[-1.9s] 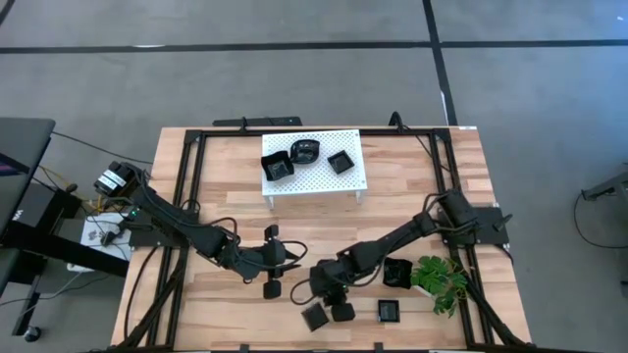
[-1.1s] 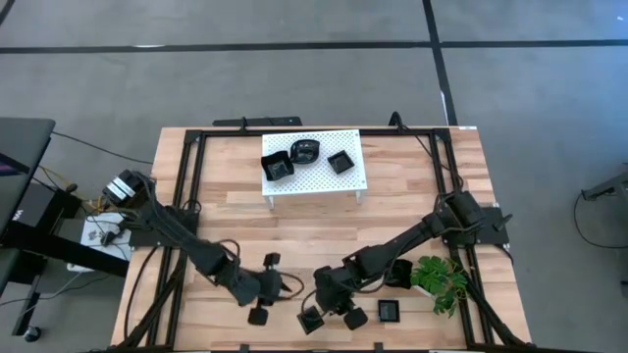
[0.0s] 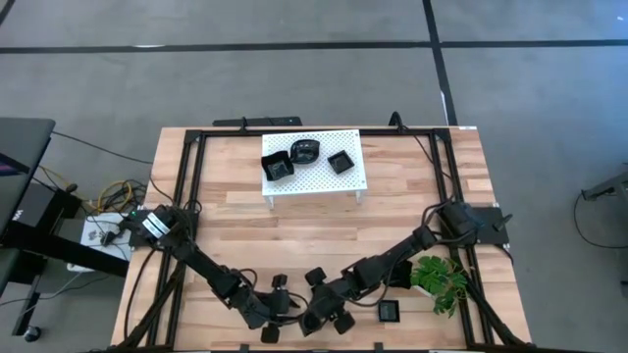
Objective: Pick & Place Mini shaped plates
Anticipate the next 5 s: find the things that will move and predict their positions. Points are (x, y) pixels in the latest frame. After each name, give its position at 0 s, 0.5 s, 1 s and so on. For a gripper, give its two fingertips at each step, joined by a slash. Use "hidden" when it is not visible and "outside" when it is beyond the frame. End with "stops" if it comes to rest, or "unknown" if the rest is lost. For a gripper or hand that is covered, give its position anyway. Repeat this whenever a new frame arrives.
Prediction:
small black square plate: (310, 321) (297, 315) (286, 308) (280, 305) (279, 304) (279, 303) (278, 302) (279, 301) (281, 300) (281, 300) (284, 291)
robot's left gripper: (299, 309)/(297, 319) (303, 303)/(302, 314) (307, 291)/(306, 302) (279, 295)/(279, 308) (264, 306)/(265, 319) (260, 305)/(261, 316) (263, 302)/(264, 309) (265, 301)/(266, 308) (269, 295)/(270, 302) stops
robot's right gripper: (318, 316)/(312, 306) (312, 316)/(307, 306) (307, 287)/(302, 277) (309, 303)/(302, 290) (291, 318)/(282, 301) (286, 314)/(277, 298) (284, 314)/(273, 298) (284, 305)/(274, 290) stops

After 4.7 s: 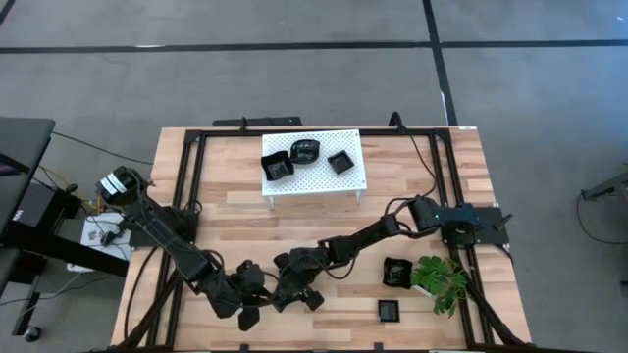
small black square plate: (281, 300) (286, 285) (292, 271) (298, 258) (306, 253) (304, 249) stops
robot's left gripper: (271, 297)/(272, 303) (271, 297)/(272, 303) (272, 293)/(275, 297) (282, 270)/(287, 277) (292, 256)/(296, 265) (293, 256)/(296, 265) (295, 258)/(296, 268) (294, 259)/(296, 268) (297, 257)/(298, 266) (300, 258)/(300, 266) (300, 262)/(300, 263)
robot's right gripper: (286, 305)/(277, 293) (286, 302)/(277, 290) (286, 276)/(279, 262) (302, 263)/(295, 249) (314, 259)/(306, 244) stops

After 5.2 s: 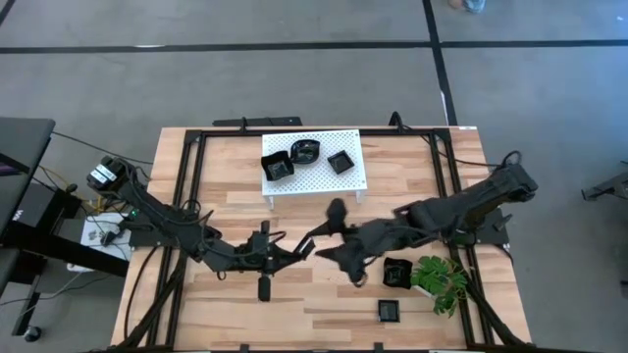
small black square plate: (305, 247) (322, 215) (317, 215) (306, 241) (300, 257) (303, 257) (305, 254) (306, 253) (307, 251) (310, 249) (330, 217)
robot's left gripper: (302, 258)/(302, 259) (318, 226)/(318, 227) (310, 220)/(310, 220) (295, 260)/(295, 261) (293, 264)/(293, 264) (294, 262)/(294, 263) (297, 258)/(297, 258) (298, 255)/(298, 255) (298, 255)/(297, 256) (300, 250)/(299, 255) (302, 246)/(300, 254)
robot's right gripper: (316, 256)/(309, 238) (379, 226)/(380, 210) (359, 241)/(358, 229) (325, 257)/(322, 247) (306, 262)/(302, 253) (306, 253)/(303, 244) (311, 259)/(307, 250) (309, 258)/(306, 252) (307, 256)/(307, 255) (309, 252)/(308, 252) (330, 234)/(330, 234)

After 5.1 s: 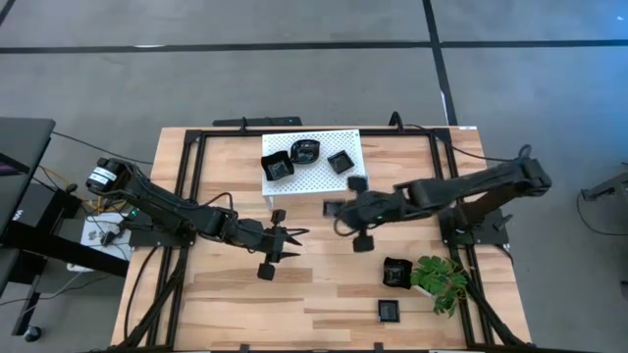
small black square plate: (335, 209) (342, 173) (341, 164) (338, 163) (337, 163) (337, 162) (337, 162) (329, 167) (321, 172) (316, 176) (316, 176)
robot's right gripper: (334, 218)/(334, 218) (344, 181)/(344, 181) (342, 166)/(342, 166) (341, 168)/(341, 168) (341, 169)/(340, 164) (353, 149)/(353, 144) (350, 148)/(350, 148) (344, 151)/(344, 151) (338, 156)/(338, 156) (334, 166)/(334, 166) (329, 186)/(328, 183)

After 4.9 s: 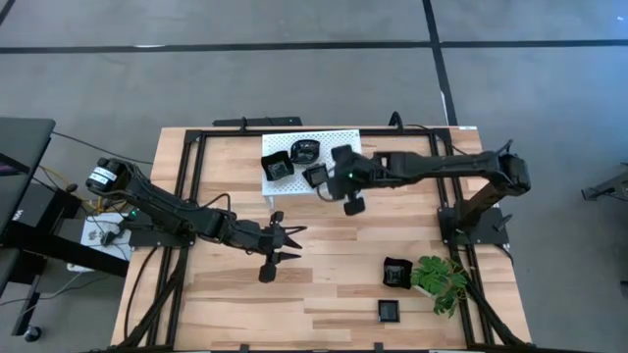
small black square plate: (316, 176) (316, 176) (316, 176) (313, 175) (309, 176) (309, 176) (308, 176) (309, 176) (309, 176) (318, 172) (328, 168)
robot's right gripper: (330, 180)/(330, 179) (325, 187)/(323, 177) (322, 188)/(320, 180) (323, 177)/(323, 176) (319, 178)/(319, 178) (315, 181)/(315, 181) (316, 178)/(316, 177) (315, 179)/(314, 175) (311, 178)/(311, 174) (310, 178)/(310, 178) (321, 178)/(320, 178)

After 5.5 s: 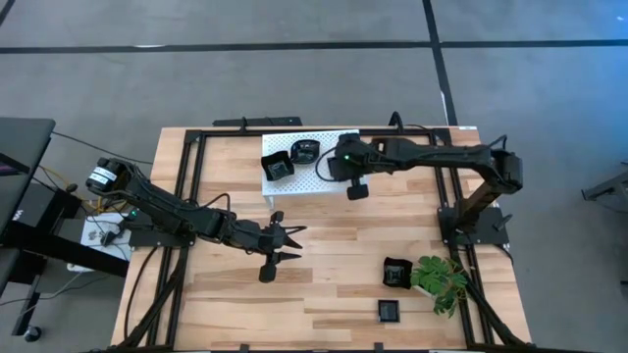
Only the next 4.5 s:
robot's right gripper: (338, 170)/(338, 170) (338, 169)/(338, 168) (352, 193)/(351, 189) (382, 249)/(382, 245) (374, 292)/(373, 287) (380, 293)/(380, 289) (387, 282)/(388, 279) (390, 287)/(390, 284) (388, 292)/(389, 288) (385, 289)/(385, 288)

